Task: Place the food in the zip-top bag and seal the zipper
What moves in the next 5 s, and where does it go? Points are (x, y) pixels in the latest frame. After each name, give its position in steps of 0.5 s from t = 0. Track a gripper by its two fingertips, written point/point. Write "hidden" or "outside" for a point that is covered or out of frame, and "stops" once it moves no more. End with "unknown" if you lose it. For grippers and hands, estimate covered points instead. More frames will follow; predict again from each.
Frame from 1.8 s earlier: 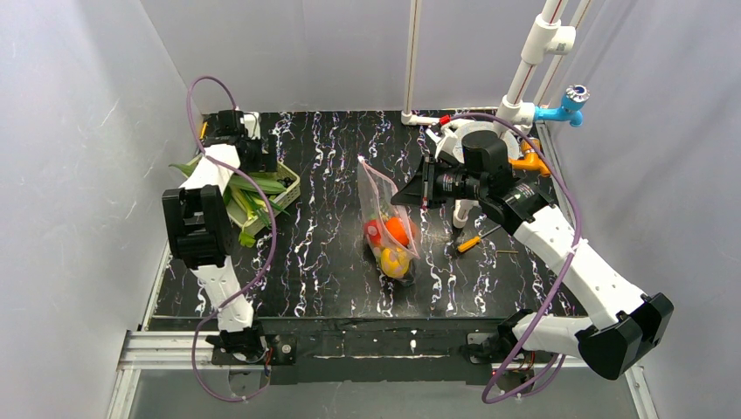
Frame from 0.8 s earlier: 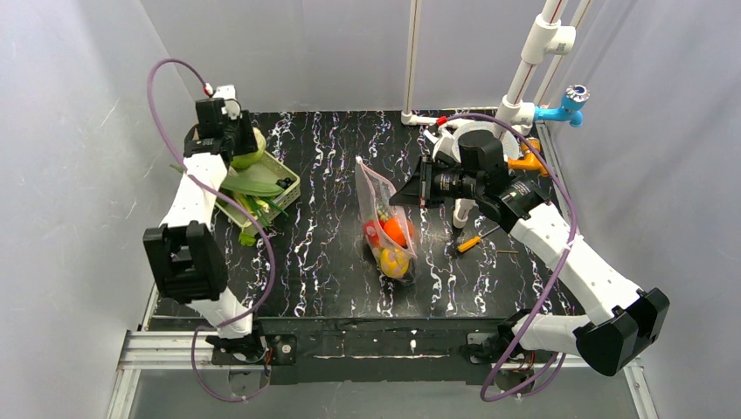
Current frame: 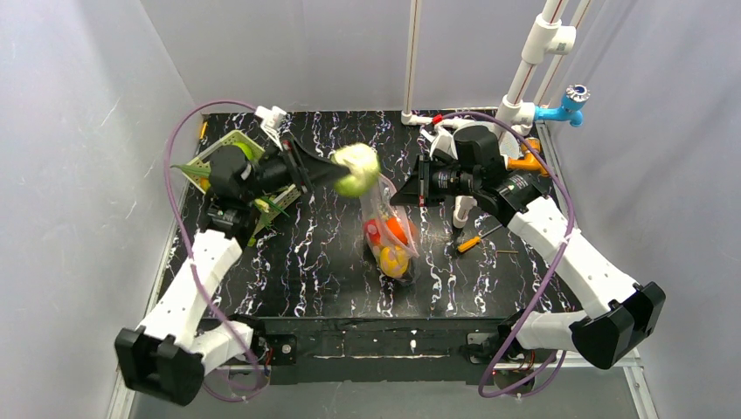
pale green cabbage: (355, 169) (401, 210) (382, 213) (375, 210) (377, 204) (388, 239) (392, 252) (392, 252) (390, 251) stops
robot's left gripper: (344, 166)/(348, 167) (394, 203)/(394, 211) (367, 216)/(376, 220) (369, 196)/(381, 200) (365, 196)/(389, 201) (347, 178)/(377, 192) (304, 182)/(341, 193) (235, 167)/(273, 155) (233, 162)/(262, 149) (218, 153)/(246, 144) (224, 157)/(248, 149)

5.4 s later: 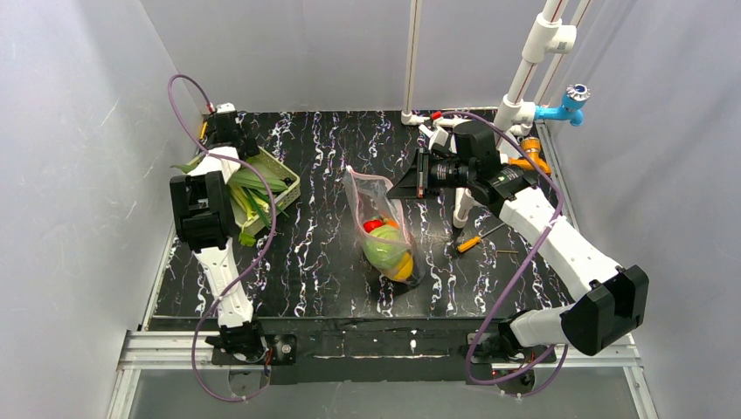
pale green cabbage: (383, 247) (383, 247) (384, 248) (385, 250) (382, 249) (378, 248) (377, 247) (377, 246) (371, 239) (362, 224) (367, 222)
green apple: hidden hidden hidden (397, 211) (386, 216) (378, 224) (379, 231) (377, 230) (379, 227) (389, 225) (395, 230)
orange fruit: (387, 231) (387, 231) hidden hidden hidden (401, 234) (402, 234) (401, 233) (392, 226) (376, 212) (386, 214)
yellow fruit: (398, 266) (398, 266) (399, 267) (400, 267) (400, 267) (399, 266) (399, 265) (399, 265) (390, 259) (375, 250) (385, 254)
robot's left gripper: (226, 156)/(247, 150) (217, 139)/(240, 131) (273, 142)/(287, 129) (349, 177)/(358, 182) (388, 194)/(397, 210) (371, 209)/(388, 225) (361, 197)/(384, 218) (353, 187)/(380, 210) (349, 198)/(365, 208) (372, 192)/(374, 192) (367, 206)/(368, 207)
robot's right gripper: (388, 193)/(388, 193) (388, 192)/(388, 192) (393, 195)/(393, 195) (399, 200)/(399, 200) (398, 199)/(398, 199) (398, 195)/(398, 195) (397, 194)/(397, 194) (396, 194)/(396, 194) (396, 192)/(396, 192) (397, 170)/(397, 170) (393, 189)/(393, 189)

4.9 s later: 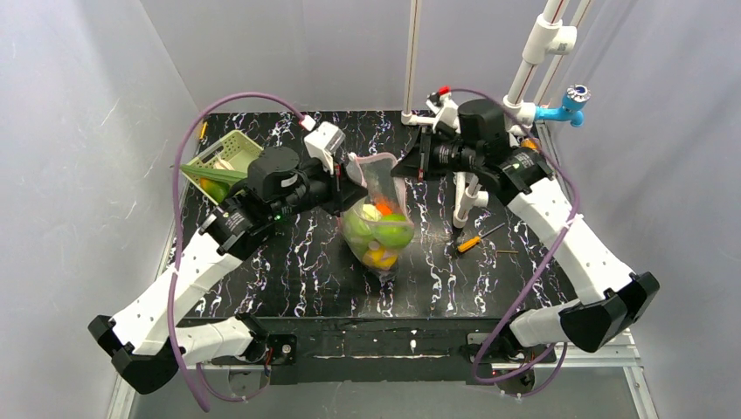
robot's left gripper: (368, 190)/(369, 190) (351, 197)/(362, 201) (290, 158)/(331, 171) (261, 162)/(299, 159) (232, 171)/(249, 160) (202, 189)/(213, 180) (204, 185)/(213, 179) (203, 184)/(215, 176) (204, 183)/(218, 175) stops
robot's right gripper: (393, 170)/(393, 170) (397, 187)/(397, 187) (396, 184)/(396, 184) (393, 187)/(393, 187) (390, 190)/(390, 190) stops

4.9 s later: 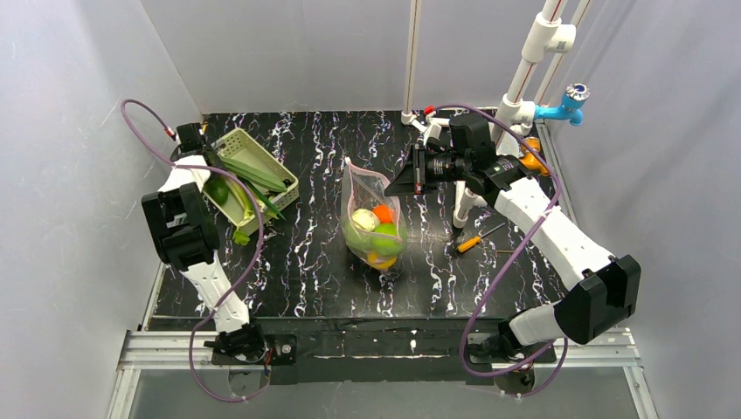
orange-green mango: (215, 189) (219, 188) (219, 187) (219, 185) (218, 181) (219, 180) (222, 183) (219, 182) (229, 169) (315, 147) (357, 183)
robot's left gripper: (206, 181)/(218, 174) (210, 179)/(219, 173) (220, 178)/(222, 176) (214, 181)/(223, 176) (208, 180)/(225, 172) (208, 178)/(225, 172) (211, 179)/(225, 176) (212, 184)/(228, 180) (209, 186)/(225, 180) (223, 155)/(238, 146) (344, 164)/(350, 176)

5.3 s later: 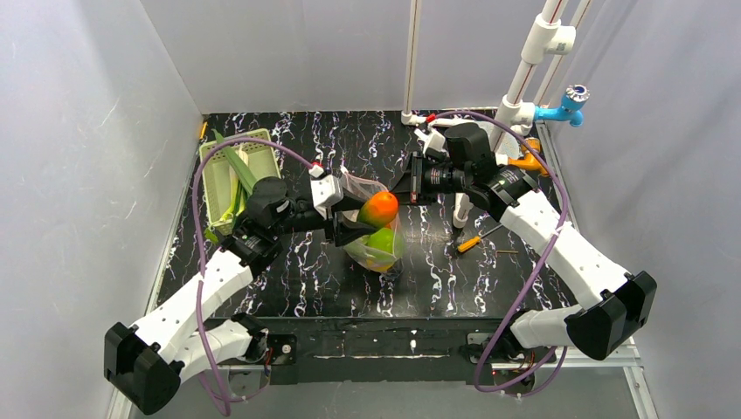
clear zip-top bag: (372, 223) (371, 225) (372, 225) (374, 225) (375, 226) (374, 228) (372, 230) (371, 233) (368, 234) (374, 240) (379, 248)
pale green cabbage: (361, 235) (360, 237) (360, 238) (359, 238) (359, 239) (359, 240) (355, 238) (352, 238) (350, 238) (356, 245) (359, 254)
green apple: (381, 243) (379, 243) (384, 242) (388, 242) (391, 244) (391, 244) (390, 242) (390, 240) (388, 241) (394, 249) (398, 259)
orange-green mango: (377, 211) (367, 214) (368, 220) (368, 226) (369, 228) (369, 229) (368, 231) (365, 233) (364, 234) (371, 243) (378, 253)
yellow fruit: (379, 258) (379, 258) (378, 258) (378, 258) (377, 259) (377, 259) (372, 257) (367, 255) (365, 255) (370, 263) (375, 274)
red tomato: hidden hidden hidden hidden hidden hidden hidden (341, 218) (339, 218) (345, 226) (347, 238)
robot's left gripper: (372, 207)/(376, 226) (357, 190)/(372, 221) (302, 166)/(338, 188) (327, 174)/(353, 200) (347, 179)/(361, 200) (359, 186)/(359, 188) (356, 184)/(356, 185) (352, 189)/(352, 190) (350, 189)/(351, 190) (356, 190)/(363, 213) (364, 201)/(363, 214)
robot's right gripper: (383, 199)/(383, 199) (381, 200)/(381, 200) (381, 194)/(381, 194) (391, 204)/(391, 204) (390, 217)/(390, 217) (393, 207)/(396, 206) (366, 190)/(394, 173) (350, 195)/(373, 177) (363, 198)/(363, 198) (366, 214)/(366, 214) (368, 219)/(368, 219)

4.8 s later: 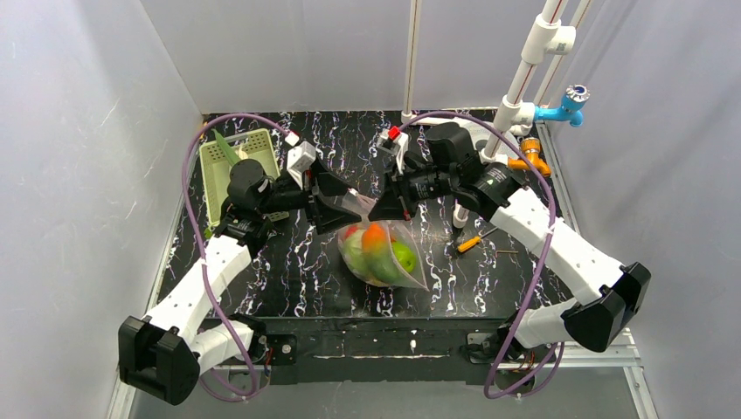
green apple: (401, 258) (395, 260) (394, 258) (391, 261) hidden hidden hidden hidden (413, 245) stops
orange-green mango: (379, 251) (376, 255) (374, 256) (371, 257) (377, 257) (389, 253) (395, 252) (399, 251) stops
orange fruit: hidden hidden hidden hidden hidden (365, 244) (369, 242) (374, 241) (378, 239) stops
yellow fruit: (376, 272) (373, 276) (373, 276) (371, 275) (376, 275) (389, 272) (392, 272) (397, 271) stops
red tomato: (351, 235) (342, 242) (340, 241) hidden (335, 253) (340, 265) (343, 263) (348, 262) stops
robot's left gripper: (358, 191)/(362, 217) (365, 206)/(365, 210) (363, 205)/(363, 206) (361, 205)/(361, 207) (360, 201)/(360, 216) (365, 211)/(361, 226) (366, 207)/(362, 222) (372, 219)/(369, 230) (370, 217)/(370, 218) stops
robot's right gripper: (368, 215)/(368, 215) (368, 216)/(368, 216) (360, 235)/(382, 205) (364, 241)/(385, 213) (381, 239)/(386, 231) (387, 228)/(387, 228) (396, 232)/(396, 232) (398, 228)/(398, 228) (382, 227)/(395, 211) (359, 211)/(366, 201) (355, 204)/(357, 201)

